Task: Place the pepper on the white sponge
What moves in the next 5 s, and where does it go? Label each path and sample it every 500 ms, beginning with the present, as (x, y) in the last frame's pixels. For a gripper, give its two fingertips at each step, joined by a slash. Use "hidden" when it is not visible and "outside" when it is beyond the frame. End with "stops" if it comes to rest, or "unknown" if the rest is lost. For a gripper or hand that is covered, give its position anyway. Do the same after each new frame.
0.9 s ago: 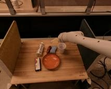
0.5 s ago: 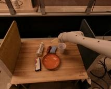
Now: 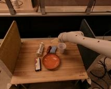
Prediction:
robot's right gripper: (51, 42)/(59, 34) (51, 42)/(59, 34) (51, 42)/(59, 34) (53, 40)/(62, 34) (55, 40)/(65, 36) (45, 46)/(55, 41) (43, 47)/(53, 41) (44, 45)/(53, 40) (43, 46)/(51, 42) (43, 46)/(51, 43) (43, 47)/(52, 43)

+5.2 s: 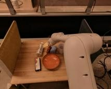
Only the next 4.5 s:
dark red pepper: (49, 50) (49, 50) (49, 50) (48, 50) (47, 50) (47, 50) (49, 48) (53, 46) (54, 47) (54, 49)
robot's right gripper: (43, 47)/(52, 44) (42, 48)/(51, 45) (42, 48)/(49, 46) (41, 49)/(49, 47) (43, 49)/(47, 48) (45, 49)/(46, 49) (48, 45)/(49, 45) (53, 43)/(53, 43) (53, 44)/(53, 44) (54, 45)/(54, 45)

